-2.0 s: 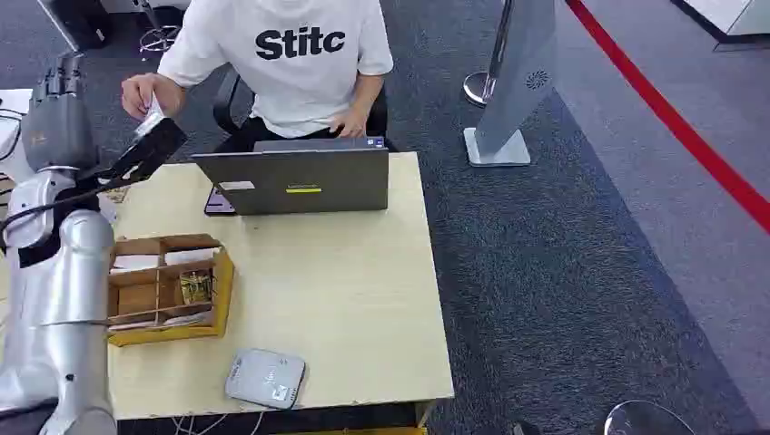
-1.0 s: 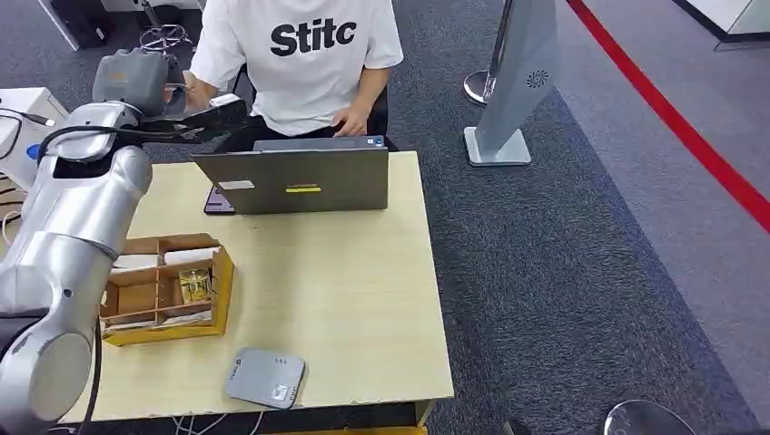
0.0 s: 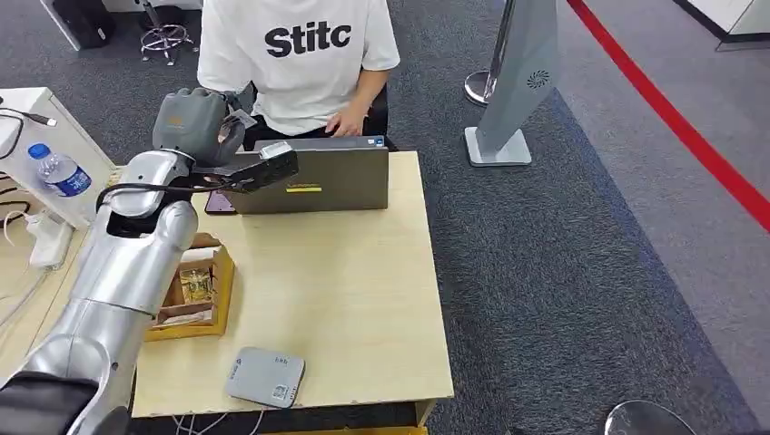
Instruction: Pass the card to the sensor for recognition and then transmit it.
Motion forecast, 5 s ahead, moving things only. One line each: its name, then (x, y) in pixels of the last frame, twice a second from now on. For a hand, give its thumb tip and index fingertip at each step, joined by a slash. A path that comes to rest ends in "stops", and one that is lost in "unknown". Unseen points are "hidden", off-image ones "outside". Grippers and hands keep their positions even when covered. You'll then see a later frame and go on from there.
white card: (238, 120) (257, 148) (313, 275) (295, 359) (252, 375) (229, 380) stops
grey robot hand: (239, 124)/(233, 103) (259, 153)/(256, 133) (322, 283)/(325, 268) (305, 365)/(307, 349) (263, 375)/(263, 360) (241, 376)/(240, 363) stops
human hand on the left: (237, 135)/(224, 139) (234, 146)/(220, 153) (221, 175)/(205, 186) (210, 178)/(199, 192) (210, 177)/(199, 190) (210, 177)/(199, 189) (211, 177)/(199, 191) (212, 174)/(198, 186) (202, 169)/(193, 180) stops
human hand on the right: (326, 130)/(333, 137) (326, 130)/(333, 137) (327, 130)/(333, 137) (326, 130)/(333, 137) (325, 131)/(333, 137) (326, 131)/(333, 137) (325, 131)/(334, 137) (329, 131)/(340, 139) (338, 136)/(346, 145) (342, 138)/(349, 148) outside

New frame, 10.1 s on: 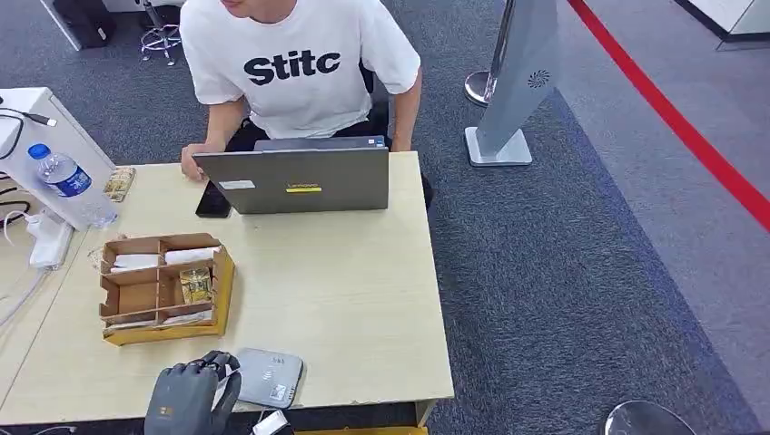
white card: (225, 380) (225, 380) (219, 354) (148, 234) (106, 161) hidden hidden hidden (70, 94) stops
grey robot hand: (236, 375)/(235, 362) (236, 375)/(235, 362) (232, 347)/(231, 334) (152, 235)/(150, 221) (103, 168)/(101, 154) outside outside outside (73, 93)/(70, 79) stops
human hand on the left: (205, 169)/(197, 180) (205, 169)/(197, 180) (212, 166)/(205, 177) (177, 142)/(161, 137) (146, 139)/(121, 126) (120, 169)/(86, 158) (102, 174)/(65, 163) (94, 140)/(66, 127) (87, 106)/(67, 91) (85, 93)/(69, 78) (88, 94)/(72, 79)

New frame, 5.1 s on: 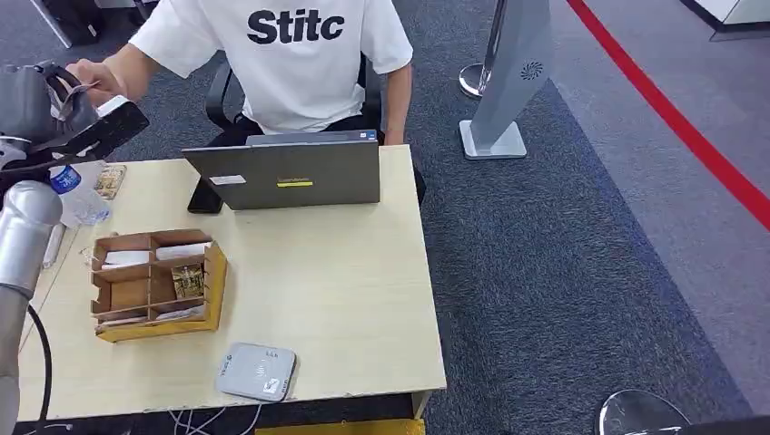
white card: (75, 96) (82, 91) (96, 80) (107, 108) (112, 178) (117, 178) stops
grey robot hand: (79, 95)/(76, 82) (86, 105)/(75, 72) (98, 124)/(73, 53) (108, 136)/(74, 40) (127, 166)/(93, 76) (146, 257)/(117, 180) (149, 323)/(126, 252) (162, 337)/(143, 264) (174, 336)/(154, 266) (179, 340)/(160, 269) (183, 343)/(165, 273)
human hand on the left: (88, 94)/(72, 79) (94, 90)/(79, 77) (105, 82)/(91, 72) (117, 107)/(103, 103) (126, 173)/(110, 178) (127, 180)/(113, 185) (129, 181)/(117, 188) (128, 184)/(112, 190) (128, 196)/(107, 196) (142, 216)/(110, 217) (154, 233)/(113, 236)

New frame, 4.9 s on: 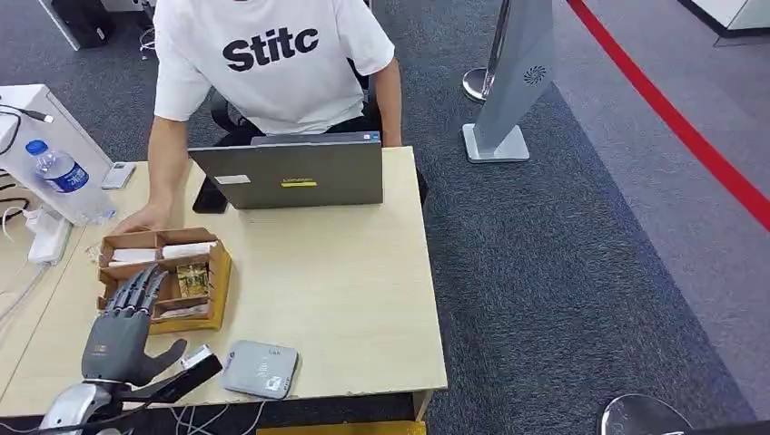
grey robot hand: (183, 342)/(165, 273) (182, 347)/(165, 278) (171, 347)/(154, 278) (160, 348)/(140, 279) (159, 344)/(139, 277) (162, 342)/(143, 274) (166, 340)/(151, 271) (163, 343)/(153, 275) (154, 349)/(146, 280) (147, 345)/(136, 276) (140, 338)/(125, 270)

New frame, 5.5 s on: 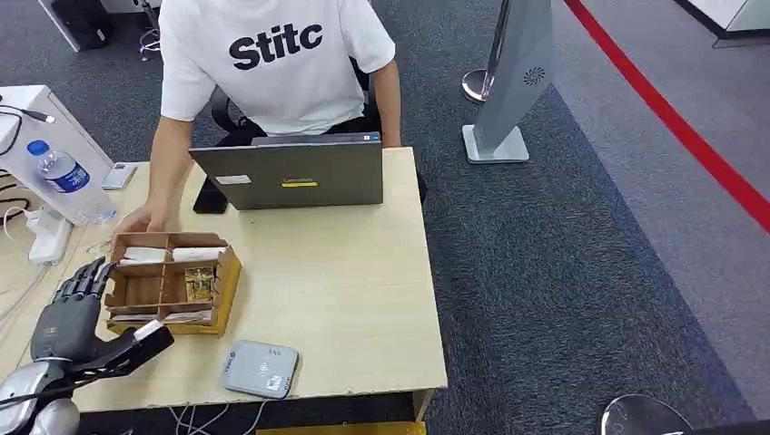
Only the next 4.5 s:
gold patterned card: (135, 317) (134, 314) (113, 291) (55, 201) (101, 147) (125, 231) (184, 168) (172, 156) (144, 170) (125, 178)
grey robot hand: (132, 332)/(114, 264) (125, 317)/(126, 304) (113, 296)/(112, 284) (48, 207)/(47, 193) (107, 153)/(103, 130) (137, 176)/(102, 109) (102, 246)/(0, 222) outside outside outside
human hand on the left: (155, 234)/(115, 240) (156, 232)/(117, 240) (156, 228)/(113, 248) (94, 231)/(54, 252) (112, 162)/(94, 179) (134, 224)/(118, 232) (184, 163)/(173, 170) (172, 149)/(167, 162) (151, 163)/(138, 172) (141, 172)/(120, 175)

